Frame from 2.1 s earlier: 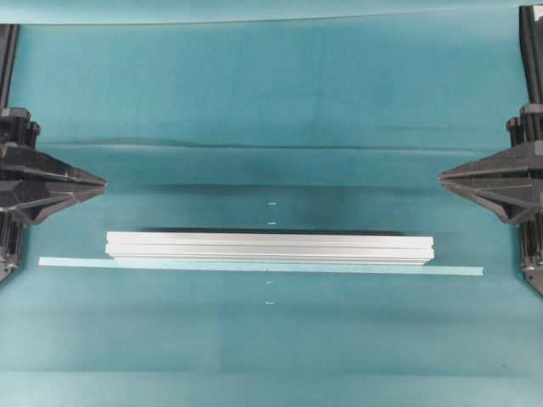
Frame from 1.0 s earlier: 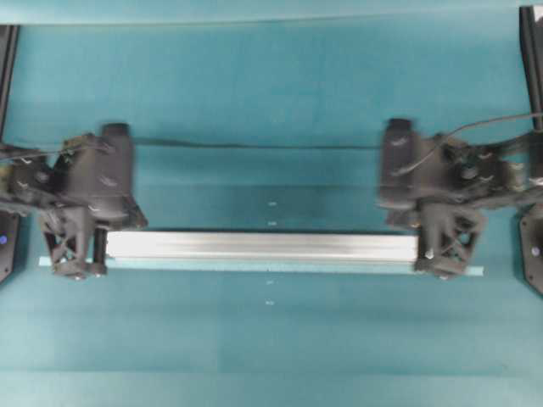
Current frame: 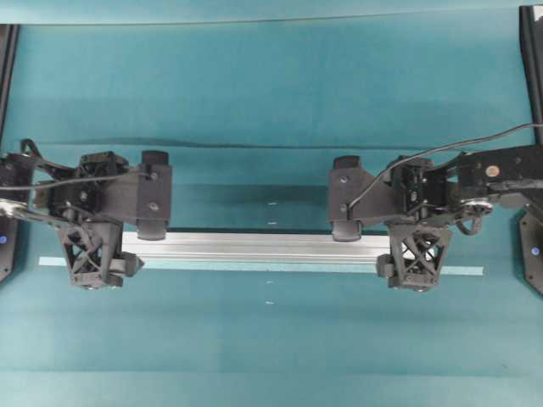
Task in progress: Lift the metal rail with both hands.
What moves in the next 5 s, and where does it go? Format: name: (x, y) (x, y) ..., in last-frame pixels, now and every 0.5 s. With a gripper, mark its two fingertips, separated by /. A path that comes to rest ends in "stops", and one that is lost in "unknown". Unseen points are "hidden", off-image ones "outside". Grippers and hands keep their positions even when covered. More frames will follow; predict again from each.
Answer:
silver metal rail: (270, 248) (270, 248) (270, 248) (270, 248) (270, 247) (269, 231) (269, 209) (268, 188) (269, 171) (269, 173) (269, 186)
robot's left gripper: (151, 208)/(147, 268) (151, 211)/(149, 266) (164, 219)/(163, 271) (166, 241)/(164, 259) (166, 241)/(164, 258) (157, 223)/(155, 242) (143, 199)/(141, 222) (127, 181)/(125, 206) (118, 171)/(117, 198) (120, 172)/(119, 199) (131, 186)/(130, 210)
robot's right gripper: (378, 275)/(375, 217) (375, 280)/(371, 225) (375, 281)/(372, 228) (373, 267)/(372, 245) (372, 267)/(371, 246) (384, 254)/(384, 232) (408, 235)/(408, 209) (424, 220)/(426, 191) (430, 205)/(432, 173) (430, 199)/(432, 167) (413, 214)/(416, 185)

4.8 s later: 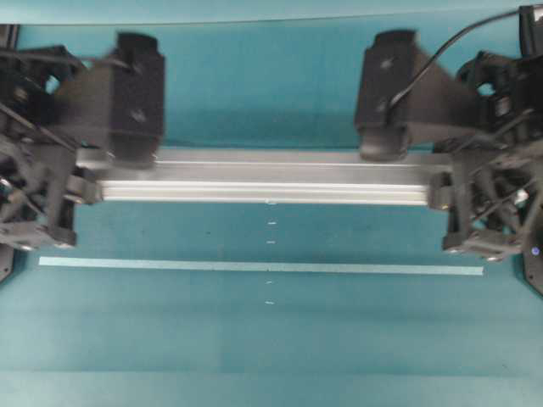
silver metal rail: (269, 175) (270, 201) (270, 221) (270, 231) (271, 237) (270, 243) (270, 248) stops
robot's left gripper: (119, 174)/(118, 201) (145, 201)/(144, 224) (155, 216)/(155, 236) (164, 225)/(164, 244) (174, 232)/(173, 249) (169, 237)/(168, 255) (168, 240)/(167, 258) (171, 241)/(170, 259) (172, 242)/(171, 260) (174, 243)/(173, 260) (174, 225)/(172, 277)
robot's right gripper: (423, 203)/(425, 172) (399, 226)/(401, 200) (383, 241)/(385, 217) (375, 248)/(376, 226) (374, 255)/(375, 234) (369, 263)/(369, 242) (368, 267)/(368, 246) (370, 268)/(370, 247) (368, 268)/(368, 247) (367, 268)/(367, 247) (359, 284)/(360, 232)

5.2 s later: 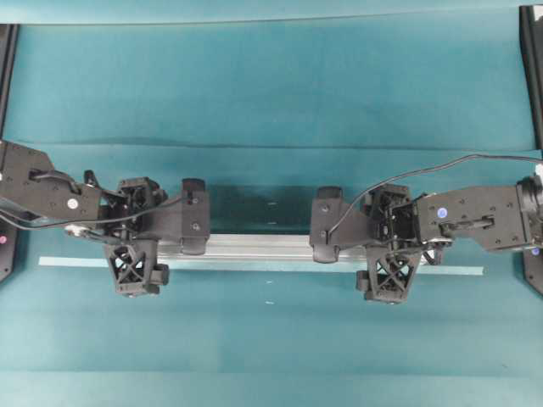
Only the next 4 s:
robot's left gripper: (173, 224)/(171, 277) (164, 203)/(161, 263) (129, 182)/(124, 248) (116, 157)/(109, 228) (111, 145)/(103, 221) (113, 150)/(104, 224) (113, 153)/(105, 225) (113, 154)/(105, 226) (118, 168)/(111, 236)
robot's right gripper: (359, 283)/(360, 230) (356, 258)/(359, 199) (390, 222)/(392, 157) (436, 208)/(436, 139) (455, 207)/(453, 136) (453, 210)/(452, 141) (453, 209)/(452, 140) (453, 209)/(452, 140) (449, 216)/(448, 149)

